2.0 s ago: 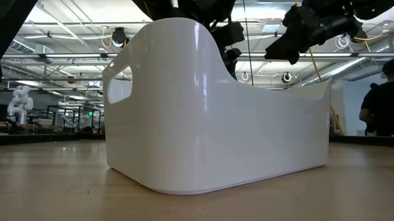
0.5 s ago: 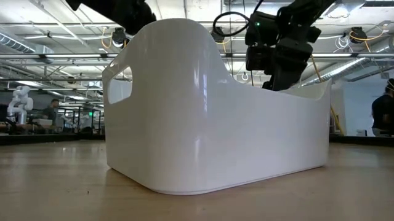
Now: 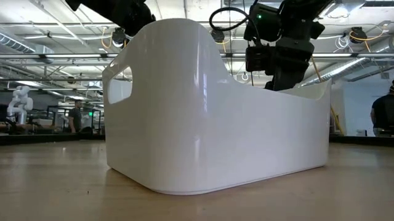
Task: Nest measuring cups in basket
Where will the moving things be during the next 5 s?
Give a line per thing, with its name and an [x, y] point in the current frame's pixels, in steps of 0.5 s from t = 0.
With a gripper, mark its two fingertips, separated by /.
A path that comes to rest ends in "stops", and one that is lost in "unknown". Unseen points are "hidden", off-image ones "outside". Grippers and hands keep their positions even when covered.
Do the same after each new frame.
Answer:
robot's right gripper: [275, 102]/[269, 118] [273, 106]/[269, 119] [274, 119]/[270, 128] [279, 123]/[275, 128] [277, 125]/[274, 127] [279, 124]/[273, 128] [282, 139]/[275, 140] [279, 135]/[275, 135] [278, 128]/[273, 129] [281, 125]/[275, 125] [277, 122]/[266, 124]

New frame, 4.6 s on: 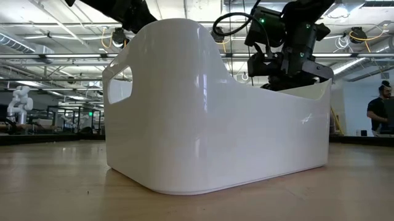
stack of colorful measuring cups: hidden hidden hidden hidden hidden hidden [222, 38] [214, 105] [217, 113] stops
robot's left gripper: [171, 31]/[171, 29] [170, 32]/[170, 30] [170, 33]/[170, 30] [170, 33]/[170, 30] [169, 34]/[169, 32] [163, 47]/[164, 45] [154, 32]/[155, 29] [156, 23]/[157, 19] [153, 15]/[153, 9] outside [115, 7]/[115, 7]
robot's right gripper: [282, 125]/[273, 126] [276, 123]/[266, 124] [277, 123]/[270, 124] [275, 121]/[269, 122] [270, 102]/[264, 104] [260, 48]/[251, 55] [264, 34]/[247, 46] [265, 101]/[247, 108] [250, 14]/[227, 38] outside outside

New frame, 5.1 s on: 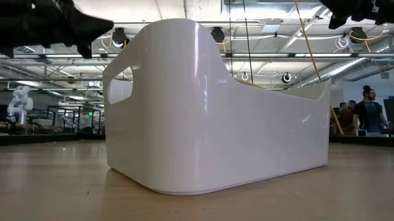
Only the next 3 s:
robot's left gripper: [114, 17]/[114, 16] [112, 38]/[111, 37] stops
robot's right gripper: outside [309, 30]/[309, 30] [308, 36]/[308, 36] stops

